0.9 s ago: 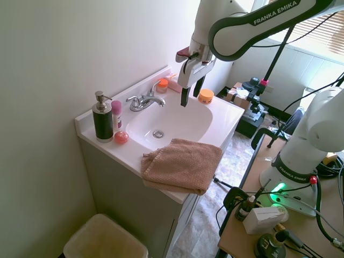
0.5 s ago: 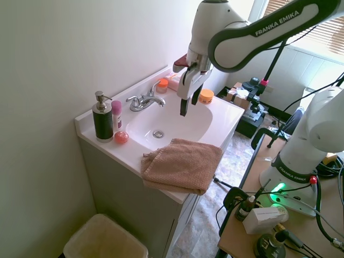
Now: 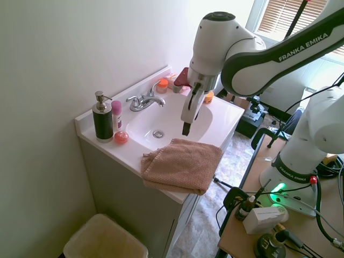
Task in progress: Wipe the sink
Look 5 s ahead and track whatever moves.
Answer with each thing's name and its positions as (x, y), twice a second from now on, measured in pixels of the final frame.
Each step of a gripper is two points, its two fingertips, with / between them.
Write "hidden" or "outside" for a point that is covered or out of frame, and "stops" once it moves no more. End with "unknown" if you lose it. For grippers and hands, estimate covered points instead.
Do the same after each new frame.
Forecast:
pinkish-brown towel: (182, 166) (182, 166) (182, 166) (182, 167) (182, 165) (181, 163) (177, 156) (176, 145) (185, 139) (187, 134) (185, 130)
gripper: (194, 118)/(186, 133) (191, 137)/(184, 155) (189, 148)/(182, 166) (188, 149)/(181, 167) (187, 152)/(183, 163) (185, 154)/(184, 158) (180, 147)/(179, 151) (176, 138)/(174, 141) (188, 135)/(186, 137) (190, 128)/(189, 130) (185, 122)/(184, 125)

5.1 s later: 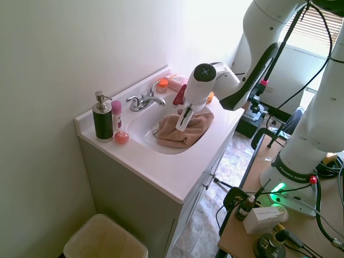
pinkish-brown towel: (184, 130) (178, 127) (170, 132) (165, 139) (172, 141) (171, 142) (170, 145) (180, 146) (184, 153) (187, 162) (189, 167)
gripper: (185, 122)/(183, 124) (179, 118)/(177, 121) (171, 125)/(170, 128) (167, 139)/(165, 142) (173, 144)/(172, 147) (173, 146)/(172, 148) (173, 141)/(171, 144) (184, 133)/(183, 136) (187, 143)/(186, 146) (189, 148)/(188, 152) (191, 145)/(189, 155)

